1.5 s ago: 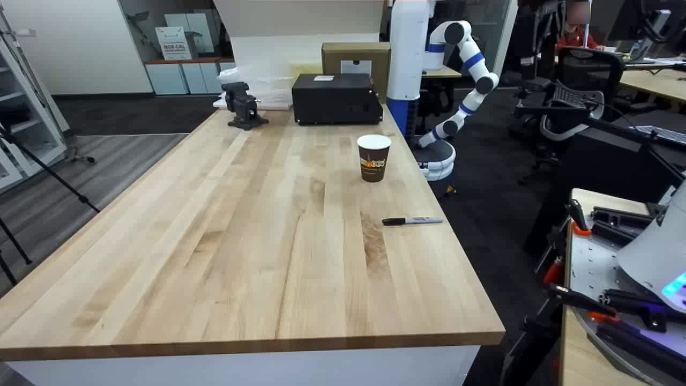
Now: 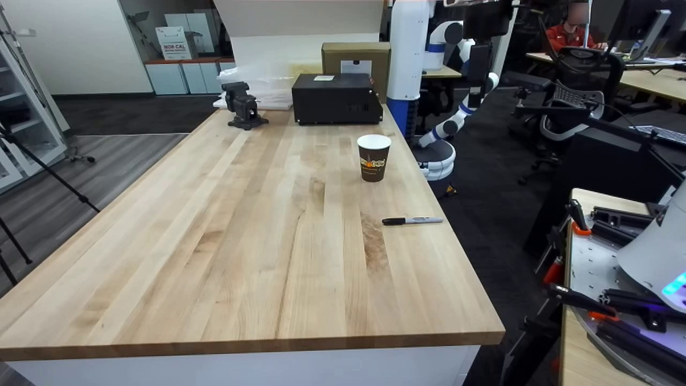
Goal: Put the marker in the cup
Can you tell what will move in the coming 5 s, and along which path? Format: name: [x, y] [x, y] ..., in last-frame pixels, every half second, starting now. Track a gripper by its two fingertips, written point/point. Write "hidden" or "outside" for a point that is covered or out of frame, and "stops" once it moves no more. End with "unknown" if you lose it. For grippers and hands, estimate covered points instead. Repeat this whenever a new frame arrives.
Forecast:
black and gray marker: [413, 221] [413, 221] [413, 221] [413, 221] [413, 221] [413, 221] [413, 221] [414, 221] [427, 218] [421, 192] [408, 164]
gripper: [478, 98]/[474, 107] [457, 133]/[466, 140] [436, 155]/[445, 167] [423, 179]/[435, 196] [421, 191]/[435, 210] [416, 199]/[429, 219] [416, 214]/[423, 225] [416, 218]/[418, 221] [429, 216]/[431, 219] [426, 192]/[428, 195] [413, 164]/[414, 166]

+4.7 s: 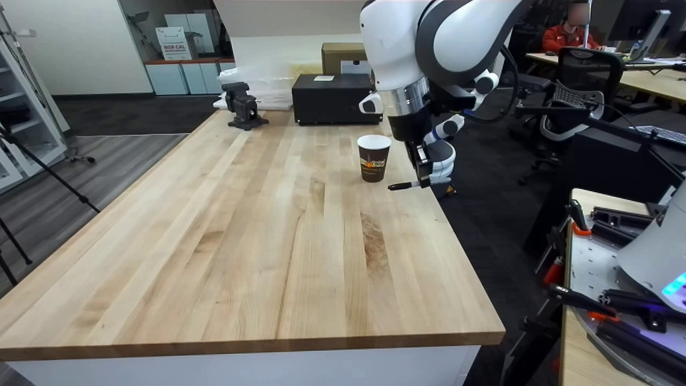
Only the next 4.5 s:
black and gray marker: [419, 183] [403, 155] [400, 139] [403, 130] [399, 131] [391, 138] [388, 138] [390, 134] stops
gripper: [423, 182]/[425, 185] [407, 154]/[408, 157] [397, 136]/[397, 139] [404, 128]/[403, 131] [406, 130]/[405, 133] [395, 143]/[394, 146] [389, 138]/[387, 141] [396, 131]/[394, 134] [398, 131]/[397, 134] [395, 136]/[394, 139]

